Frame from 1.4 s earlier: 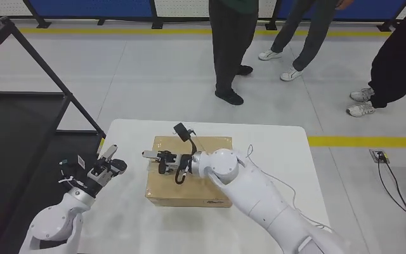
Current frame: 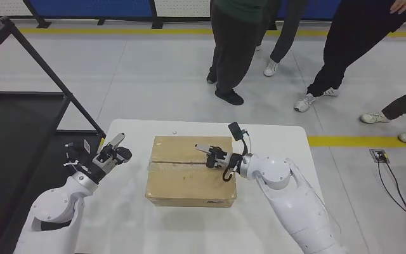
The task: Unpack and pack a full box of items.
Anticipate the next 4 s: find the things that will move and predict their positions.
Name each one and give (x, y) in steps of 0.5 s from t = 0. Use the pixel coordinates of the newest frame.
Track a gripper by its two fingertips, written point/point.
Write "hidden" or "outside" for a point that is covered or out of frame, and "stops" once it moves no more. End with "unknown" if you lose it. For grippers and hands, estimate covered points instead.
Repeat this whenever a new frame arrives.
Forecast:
robot's left gripper: (127, 151)/(122, 134) (129, 150)/(124, 132) (131, 150)/(128, 132) (131, 150)/(128, 132) (129, 154)/(125, 136) (127, 155)/(123, 137) (125, 158)/(119, 140) (119, 154)/(111, 135) (112, 146)/(104, 127)
robot's right gripper: (196, 145)/(210, 161) (224, 140)/(232, 160) (239, 138)/(242, 158) (226, 144)/(233, 164) (214, 138)/(223, 155) (188, 142)/(203, 159) (164, 143)/(182, 160) (163, 134)/(178, 147) (235, 145)/(244, 153)

